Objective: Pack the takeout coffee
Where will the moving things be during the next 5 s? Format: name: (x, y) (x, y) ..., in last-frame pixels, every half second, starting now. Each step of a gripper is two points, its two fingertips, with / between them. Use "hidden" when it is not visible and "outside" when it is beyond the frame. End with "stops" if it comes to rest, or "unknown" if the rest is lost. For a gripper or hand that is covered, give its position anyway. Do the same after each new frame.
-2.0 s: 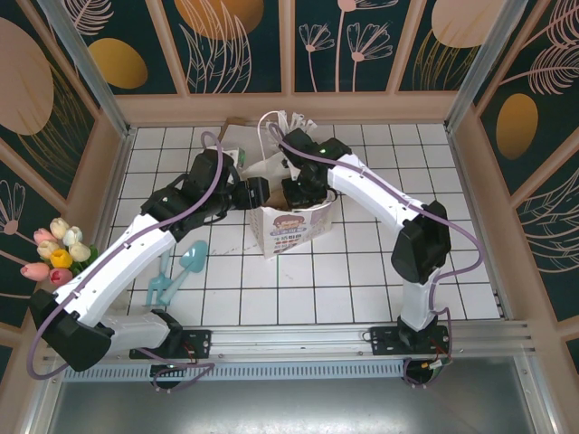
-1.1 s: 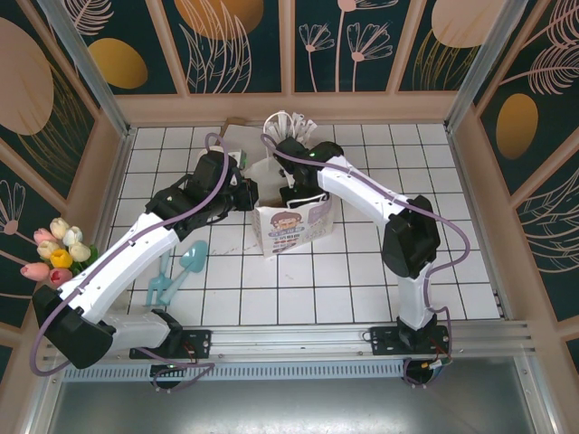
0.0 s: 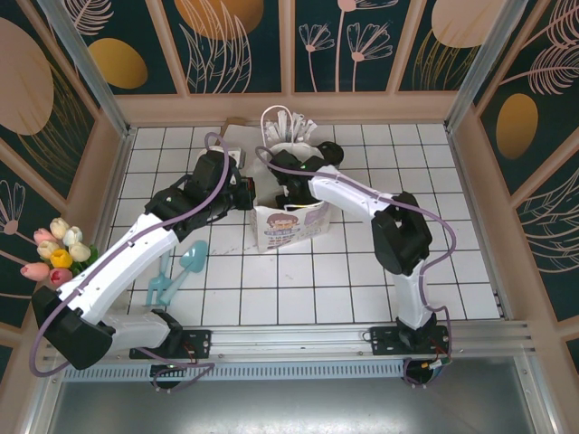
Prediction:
white printed paper bag: (289, 197) (289, 197) (289, 196) (288, 192) (290, 193) (292, 198) (291, 196) (290, 200) (289, 204) (288, 208) (291, 210)
robot's right gripper: (290, 218)/(296, 216) (289, 219)/(296, 218) (288, 219)/(295, 218) (284, 217)/(300, 213) (273, 214)/(296, 204) (277, 228)/(292, 213) (287, 229)/(302, 214) (277, 231)/(297, 213) (278, 222)/(288, 205) (290, 229)/(297, 214) (288, 237)/(292, 226)

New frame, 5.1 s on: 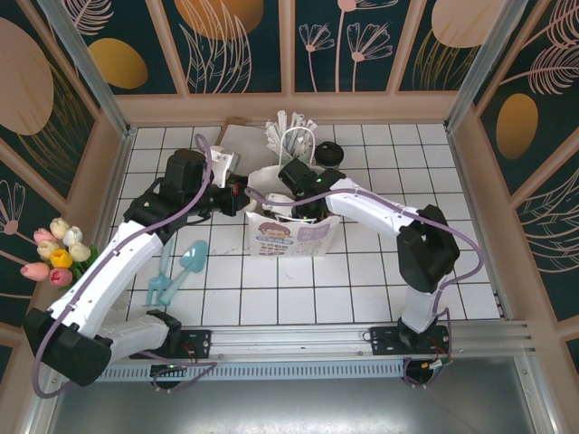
white printed paper bag: (291, 211) (291, 210) (291, 209) (290, 210) (290, 211) (291, 211) (293, 211) (293, 206) (289, 196) (288, 193) (292, 192)
robot's left gripper: (251, 192)/(251, 193) (251, 195)/(251, 195) (250, 194)/(251, 194) (249, 193)/(250, 194) (250, 194)/(250, 194) (250, 194)/(250, 194) (251, 194)/(251, 194) (253, 186)/(254, 186) (252, 163)/(252, 163) (256, 154)/(266, 156) (202, 129)/(235, 128)
robot's right gripper: (287, 236)/(290, 227) (288, 233)/(290, 228) (292, 226)/(293, 221) (286, 229)/(290, 215) (273, 203)/(280, 177) (311, 165)/(328, 135) (307, 171)/(318, 145) (303, 172)/(308, 158) (303, 178)/(306, 171) (309, 188)/(315, 183) (318, 182)/(319, 181)

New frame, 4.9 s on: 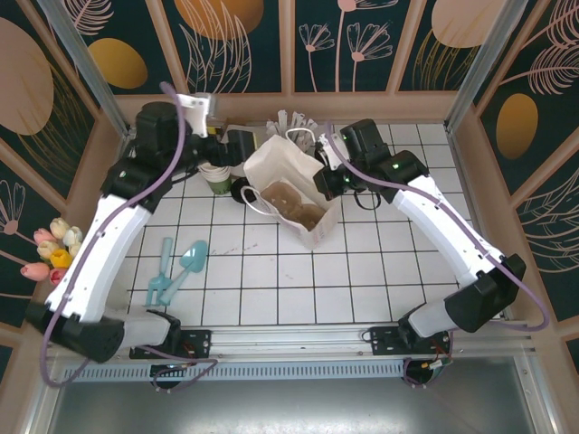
white printed paper bag: (293, 190) (289, 201) (281, 199) stops
brown pulp cup carrier: (292, 206) (288, 218) (280, 216) stops
green coffee cup with black lid: (328, 160) (328, 160) hidden hidden (328, 160) (328, 160) (328, 160) (328, 160) (328, 160) (331, 171) (337, 197)
robot's left gripper: (222, 132)/(252, 136) (169, 147)/(205, 134) (162, 163)/(195, 145) (169, 171)/(201, 154) (166, 172)/(198, 154) (167, 174)/(198, 157) (180, 174)/(208, 157) (182, 175)/(210, 157) (179, 176)/(208, 158) (175, 176)/(204, 157) (176, 180)/(203, 161)
robot's right gripper: (317, 182)/(318, 182) (313, 192)/(314, 192) (301, 193)/(303, 193) (289, 186)/(312, 186) (313, 168)/(347, 163) (355, 151)/(383, 156) (332, 150)/(358, 153) (322, 149)/(347, 148) (317, 154)/(340, 153) (320, 159)/(340, 159) (330, 188)/(350, 190)

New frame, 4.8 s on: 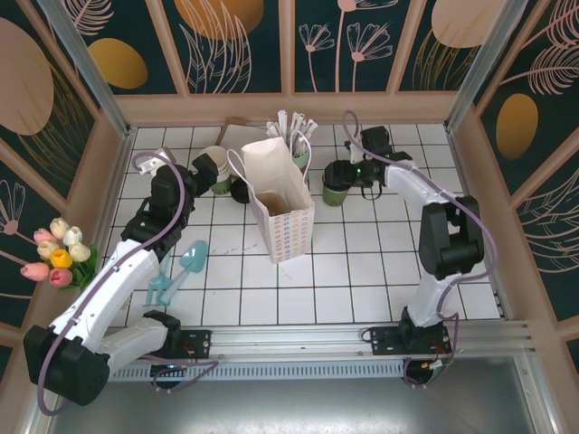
green coffee cup with black lid: (336, 187) (340, 212) (341, 222) (342, 228) stops
robot's left gripper: (175, 178)/(203, 160) (177, 179)/(203, 159) (178, 178)/(204, 159) (178, 178)/(204, 158) (178, 180)/(204, 160) (181, 183)/(208, 164) (193, 177)/(222, 167) (195, 177)/(224, 168) stops
robot's right gripper: (328, 177)/(347, 179) (331, 202)/(352, 202) (332, 216)/(354, 216) (331, 219)/(360, 219) (331, 212)/(362, 216) (329, 220)/(362, 221) (330, 224)/(362, 225) stops

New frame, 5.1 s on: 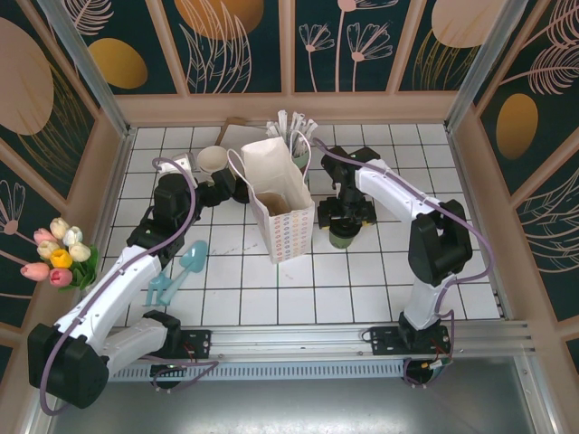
green coffee cup with black lid: (343, 229) (343, 229) (344, 231) (347, 225) (351, 219) (350, 195) (342, 180) (326, 172) (277, 169) (276, 175) (276, 182)
robot's left gripper: (197, 180)/(226, 172) (197, 180)/(226, 172) (195, 180)/(224, 171) (178, 180)/(208, 166) (175, 178)/(204, 161) (179, 132)/(213, 118) (192, 114)/(229, 110) (224, 118)/(256, 131) (242, 122)/(265, 138) (245, 125)/(265, 140) (250, 131)/(263, 142)
robot's right gripper: (329, 228)/(361, 225) (329, 229)/(360, 226) (332, 230)/(359, 227) (335, 227)/(363, 224) (340, 220)/(369, 217) (338, 193)/(368, 190) (347, 176)/(379, 174) (331, 177)/(361, 171) (262, 172)/(293, 160) (272, 184)/(303, 173) (265, 189)/(295, 179)

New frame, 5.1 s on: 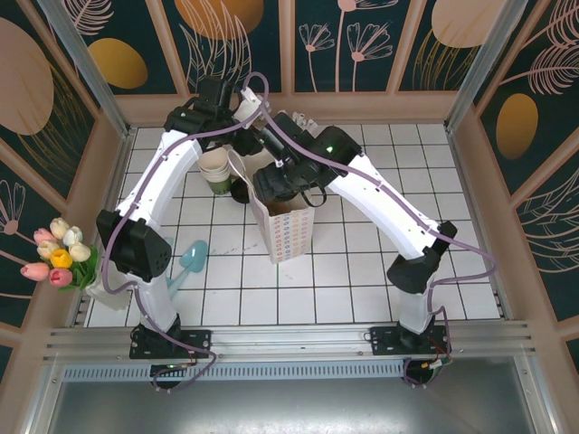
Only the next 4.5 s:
white printed paper bag: (280, 199) (284, 203) (287, 207) (289, 208) (288, 208) (287, 209) (287, 209) (288, 211) (289, 214) (290, 217)
green coffee cup with black lid: (276, 184) (280, 189) (282, 192) (287, 196) (288, 205) (288, 210) (288, 214) (290, 216) (293, 220) (295, 223)
robot's left gripper: (253, 133)/(262, 141) (258, 147)/(258, 147) (257, 149)/(257, 149) (257, 148)/(257, 148) (260, 146)/(260, 146) (250, 159)/(251, 159) (242, 160)/(245, 161) (246, 145)/(263, 155) (262, 164)/(268, 168) (263, 177)/(264, 177)
robot's right gripper: (267, 189)/(297, 179) (273, 192)/(302, 182) (271, 198)/(299, 187) (276, 204)/(304, 194) (278, 215)/(306, 206) (276, 222)/(302, 210) (276, 224)/(298, 208) (284, 224)/(306, 207) (289, 236)/(310, 219) (288, 236)/(310, 219)

